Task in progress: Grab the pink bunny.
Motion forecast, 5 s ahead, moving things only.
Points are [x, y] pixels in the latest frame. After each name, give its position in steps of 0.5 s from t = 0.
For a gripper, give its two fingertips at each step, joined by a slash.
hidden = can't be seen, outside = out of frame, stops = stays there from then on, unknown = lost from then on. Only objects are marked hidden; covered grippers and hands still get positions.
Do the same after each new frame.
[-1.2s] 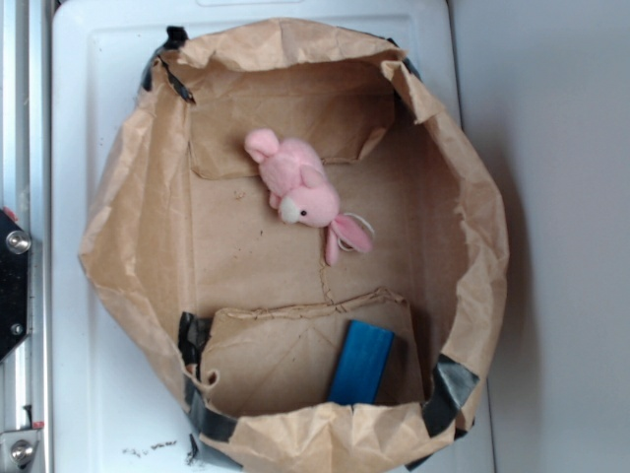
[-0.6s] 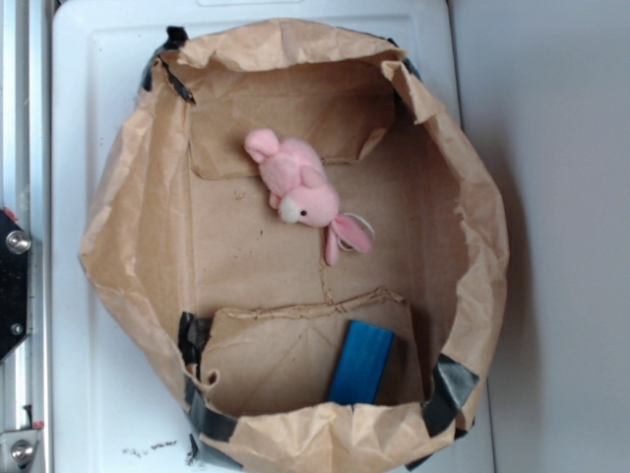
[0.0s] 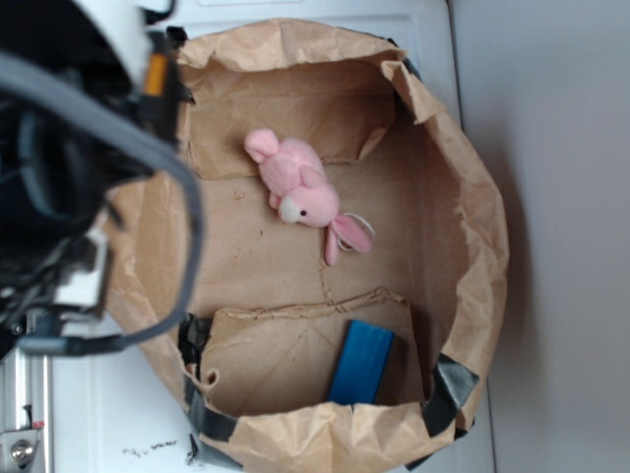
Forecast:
black robot gripper: [103, 271]/[133, 133] [221, 239]/[245, 122] [253, 251]/[279, 139] [285, 264]/[312, 156] [295, 263]/[333, 169] [296, 255]/[345, 169] [285, 236]/[339, 161] [277, 225]/[333, 157] [275, 221]/[331, 157] [280, 213]/[324, 163] [286, 205]/[317, 170]

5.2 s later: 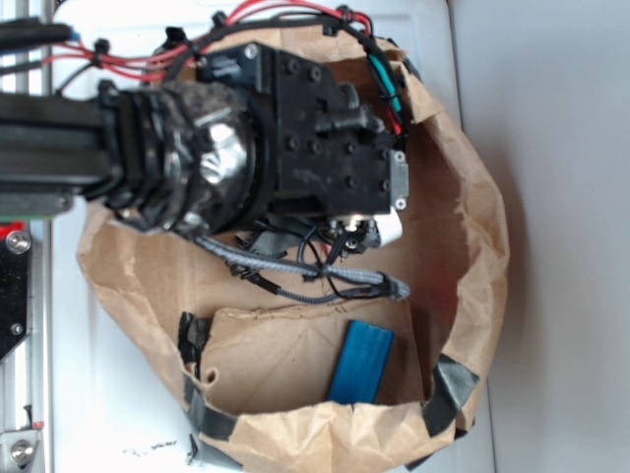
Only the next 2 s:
pink plush bunny: [303, 189] [303, 188] [316, 178] hidden [323, 238]
black robot gripper: [288, 202]/[314, 172] [291, 202]/[314, 171] [310, 198]/[328, 159] [345, 206]/[357, 161] [322, 262]/[327, 213]

